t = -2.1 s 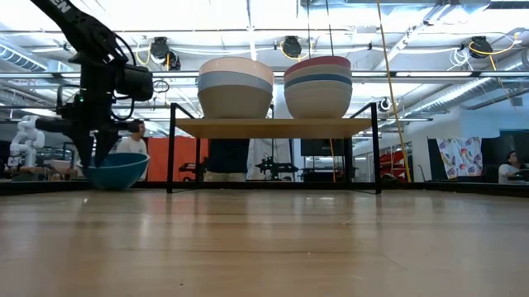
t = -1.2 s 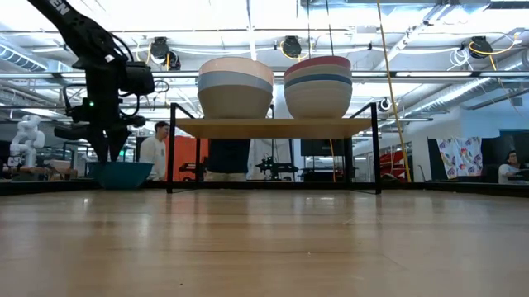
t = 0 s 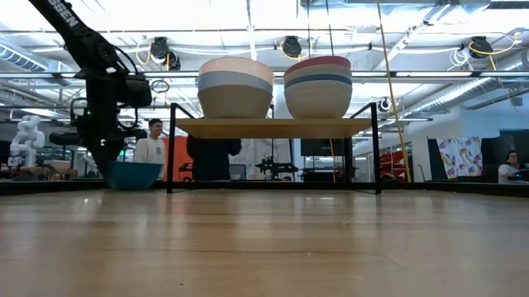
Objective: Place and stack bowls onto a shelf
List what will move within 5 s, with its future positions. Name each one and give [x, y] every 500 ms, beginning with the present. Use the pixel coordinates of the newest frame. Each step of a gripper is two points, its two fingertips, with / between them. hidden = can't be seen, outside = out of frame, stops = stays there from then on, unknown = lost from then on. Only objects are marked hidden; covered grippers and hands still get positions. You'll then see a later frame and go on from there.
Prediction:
teal bowl: [132, 176] [135, 134] [136, 88] [139, 44] [158, 20] [195, 4] [214, 36] [226, 64] hidden hidden hidden
robot's left gripper: [94, 160]/[100, 160] [105, 141]/[106, 141] [99, 81]/[100, 81] [118, 45]/[119, 45] [139, 12]/[139, 11] [180, 0]/outside [201, 22]/[201, 22] [213, 51]/[214, 51] [215, 52]/[217, 49] [189, 2]/outside outside

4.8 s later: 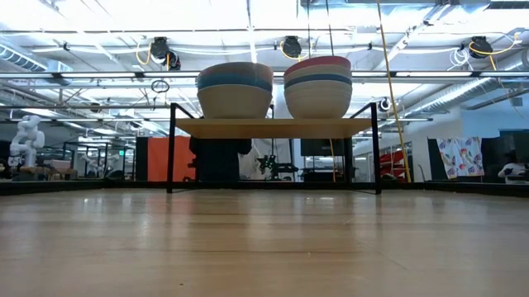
robot's right gripper: outside outside outside outside outside outside outside/[435, 3] [410, 39]/[412, 44] [400, 74]/[402, 77] [398, 89]/[400, 92] [395, 96]/[398, 99]

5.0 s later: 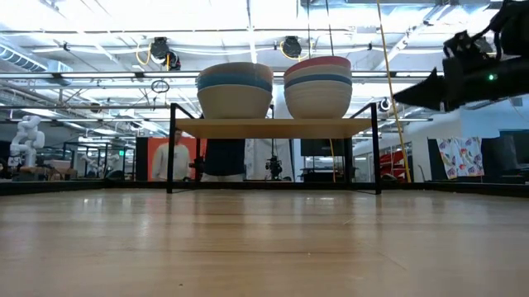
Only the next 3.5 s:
robot's left gripper: outside outside outside outside [118, 29]/[115, 25] [131, 70]/[129, 67] [133, 75]/[131, 72] [133, 78]/[132, 74]

